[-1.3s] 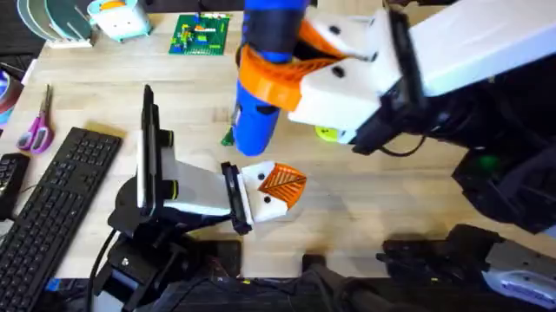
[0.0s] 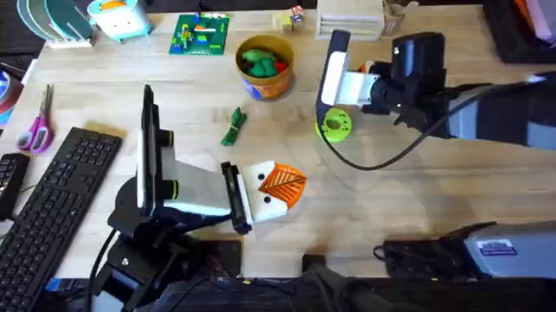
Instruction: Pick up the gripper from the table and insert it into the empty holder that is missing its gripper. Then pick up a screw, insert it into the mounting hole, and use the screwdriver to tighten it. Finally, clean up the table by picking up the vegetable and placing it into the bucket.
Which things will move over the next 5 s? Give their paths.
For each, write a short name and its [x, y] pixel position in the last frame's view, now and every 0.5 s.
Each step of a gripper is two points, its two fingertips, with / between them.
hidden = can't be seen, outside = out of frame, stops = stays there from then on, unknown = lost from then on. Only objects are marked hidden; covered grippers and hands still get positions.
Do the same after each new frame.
green toy vegetable bundle: [234, 127] [234, 127] [234, 127] [234, 127] [234, 127] [234, 127] [234, 127] [234, 127] [234, 127] [233, 128] [230, 112]
left gripper: [306, 177]/[306, 180] [306, 177]/[306, 180] [283, 156]/[298, 167] [255, 129]/[288, 150] [230, 104]/[278, 131] [214, 92]/[263, 113] [201, 97]/[247, 114] [210, 105]/[252, 120] [219, 113]/[254, 124] [225, 117]/[247, 124] [228, 104]/[239, 108]
right gripper: [347, 85]/[351, 69] [342, 100]/[358, 55] [334, 87]/[358, 39] [325, 66]/[355, 23] [319, 50]/[353, 11] [319, 57]/[353, 17] [317, 71]/[351, 29] stops

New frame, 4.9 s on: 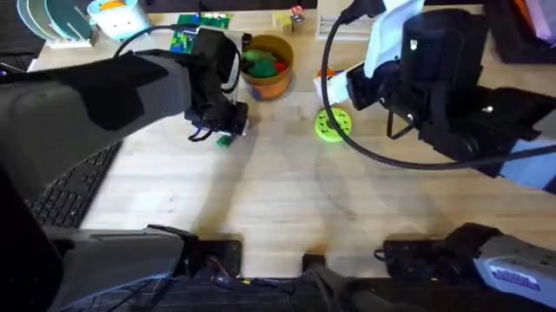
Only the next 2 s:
green toy vegetable bundle: [232, 128] [224, 49] [257, 49] [269, 55] [268, 57]
left gripper: [229, 120]/[241, 124] [221, 40]/[233, 43] [251, 41]/[262, 48] [260, 43]/[276, 53] [249, 26]/[287, 47]

